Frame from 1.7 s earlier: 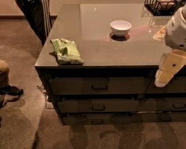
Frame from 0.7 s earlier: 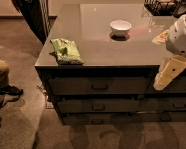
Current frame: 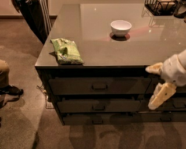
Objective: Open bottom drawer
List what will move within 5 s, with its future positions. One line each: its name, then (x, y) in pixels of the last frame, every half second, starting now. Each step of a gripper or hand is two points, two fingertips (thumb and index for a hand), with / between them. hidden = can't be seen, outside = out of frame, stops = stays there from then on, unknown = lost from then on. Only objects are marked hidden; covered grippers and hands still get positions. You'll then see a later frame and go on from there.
white robot gripper with tan fingers: (146, 70)/(151, 108) (143, 76)/(148, 113) (140, 82)/(145, 118) (134, 93)/(139, 126) (128, 104)/(132, 134) (126, 107)/(131, 135) (122, 111)/(126, 138) (119, 115)/(124, 141) (117, 117)/(121, 143) (116, 118)/(120, 144) (114, 119)/(118, 144)

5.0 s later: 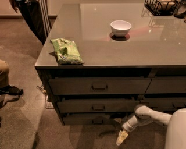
dark gray drawer with black handle: (98, 119) (98, 119) (98, 119) (98, 119) (98, 119) (98, 119) (98, 119) (98, 120) (98, 122) (98, 126) (98, 129)
white robot gripper with tan fingers: (114, 119)/(118, 144) (114, 119)/(117, 144) (114, 118)/(117, 142) (113, 116)/(116, 140) (114, 115)/(115, 137) (114, 113)/(115, 134) (114, 113)/(114, 132) (114, 114)/(114, 130) (115, 118)/(114, 125) (115, 127)/(115, 134) (116, 132)/(116, 140)

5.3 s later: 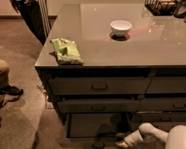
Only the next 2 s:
white robot gripper with tan fingers: (116, 135)/(116, 143) (116, 143)/(117, 148) (115, 145)/(117, 148) (115, 143)/(117, 148) (115, 138)/(117, 148)
bystander's hand: (17, 9)/(18, 13) (16, 9)/(18, 13) (12, 6)/(10, 11) outside outside

